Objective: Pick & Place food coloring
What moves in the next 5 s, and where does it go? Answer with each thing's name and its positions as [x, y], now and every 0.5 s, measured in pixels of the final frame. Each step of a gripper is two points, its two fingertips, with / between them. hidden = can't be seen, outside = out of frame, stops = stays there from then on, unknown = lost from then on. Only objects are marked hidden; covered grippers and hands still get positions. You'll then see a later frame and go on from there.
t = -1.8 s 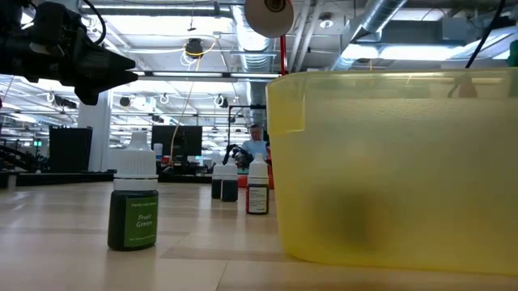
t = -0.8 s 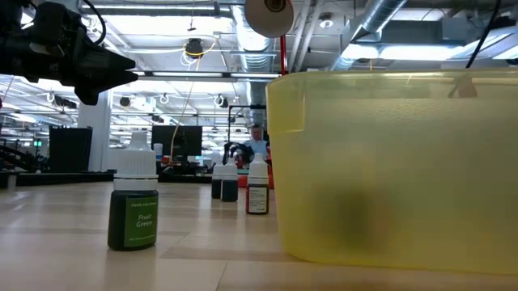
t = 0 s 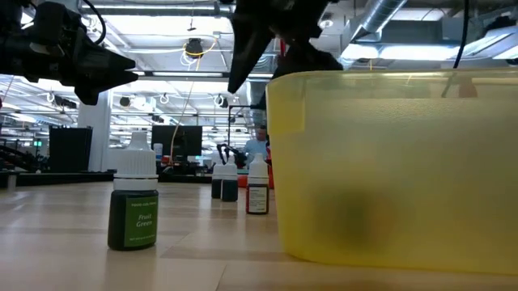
robot's right gripper: [234, 93]/[261, 108] [246, 135]/[270, 142] [242, 162]/[265, 166] [242, 176]/[260, 178] [250, 170]/[255, 170] [304, 99]/[311, 102] [426, 79]/[433, 82] [449, 117]/[456, 120] [396, 162]/[402, 162] [387, 167]/[396, 167] [396, 134]/[413, 136]

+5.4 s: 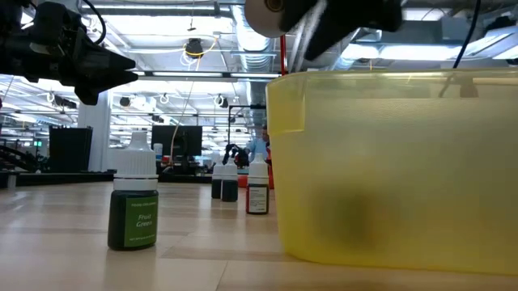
translucent yellow plastic tub: [397, 170] [397, 170] [397, 170] [397, 170] [407, 170] [414, 170] [420, 171] stops
red food coloring bottle: [257, 185] [257, 185] [257, 185] [257, 185] [257, 185] [257, 185] [261, 186] [263, 185] [318, 142] [387, 87] [456, 33]
robot's right gripper: [288, 38]/[309, 62] [231, 85]/[255, 108] [232, 118]/[241, 128] [248, 149]/[256, 156] [260, 150]/[268, 160] [246, 136]/[259, 150] [256, 188]/[267, 191] [256, 185]/[260, 187] [235, 90]/[239, 95] [336, 29]/[338, 36] [445, 35]/[444, 40]

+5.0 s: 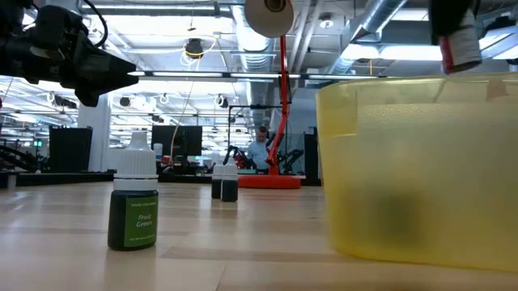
red food coloring bottle: [456, 33] [474, 95] hidden hidden hidden hidden hidden hidden hidden hidden hidden
blue food coloring bottle: [230, 181] [230, 181] [230, 181] [230, 181] [230, 181] [230, 181] [230, 181] [230, 181] [231, 181] [255, 142] [322, 83]
robot's right gripper: [445, 35]/[444, 40] [467, 126]/[468, 130] [454, 160]/[457, 162] [448, 157]/[454, 162] [405, 86]/[416, 100] [253, 80]/[277, 100] [219, 153]/[252, 169] [216, 161]/[247, 174] [215, 186]/[231, 192] [224, 151]/[233, 156] [316, 101]/[326, 106]

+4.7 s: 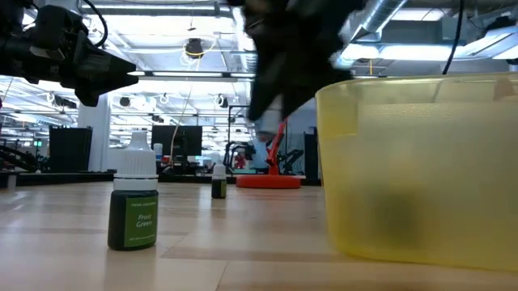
translucent yellow plastic tub: [422, 171] [435, 170] stops
blue food coloring bottle: [270, 116] [357, 61] [461, 67] hidden hidden hidden hidden hidden hidden hidden hidden
robot's right gripper: [253, 124]/[262, 129] [334, 75]/[343, 81] [435, 100]/[445, 107] [460, 159]/[469, 161] [449, 157]/[462, 161] [430, 159]/[445, 162] [433, 140]/[448, 144] [307, 66]/[320, 72] [209, 81]/[227, 90] [191, 136]/[223, 145] [195, 151]/[227, 157]

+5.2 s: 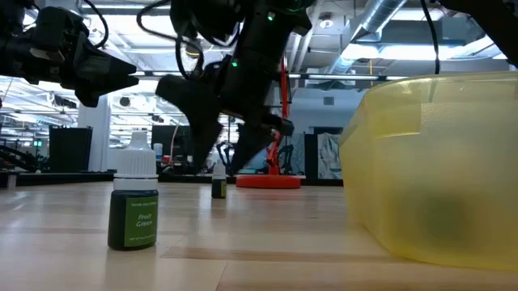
Fruit Green food coloring bottle: [134, 193] [134, 193] [134, 193] [134, 193] [134, 193] [134, 193] [134, 193] [134, 193] [131, 194] [124, 195] [139, 177]
olive-label food coloring bottle: [219, 179] [219, 179] [183, 187] stops
robot's right gripper: [196, 169]/[228, 172] [211, 174]/[228, 176] [221, 175]/[221, 175] [210, 163]/[212, 164] [186, 145]/[198, 150] [114, 83]/[152, 113] [98, 42]/[135, 81] [94, 96]/[133, 120] [79, 105]/[128, 135] [81, 164]/[123, 177] [108, 167]/[118, 171]

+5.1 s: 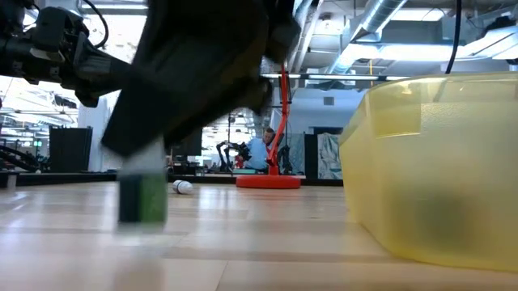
Fruit Green food coloring bottle: [143, 172] [298, 45] [502, 36] hidden hidden hidden hidden hidden hidden hidden hidden
robot's right gripper: [121, 151]/[129, 156] [282, 36]/[286, 41] [473, 37]/[479, 39] [472, 138]/[480, 140] [455, 150]/[463, 152] [468, 156]/[479, 158] [464, 142]/[487, 148] [427, 36]/[445, 57] outside outside outside

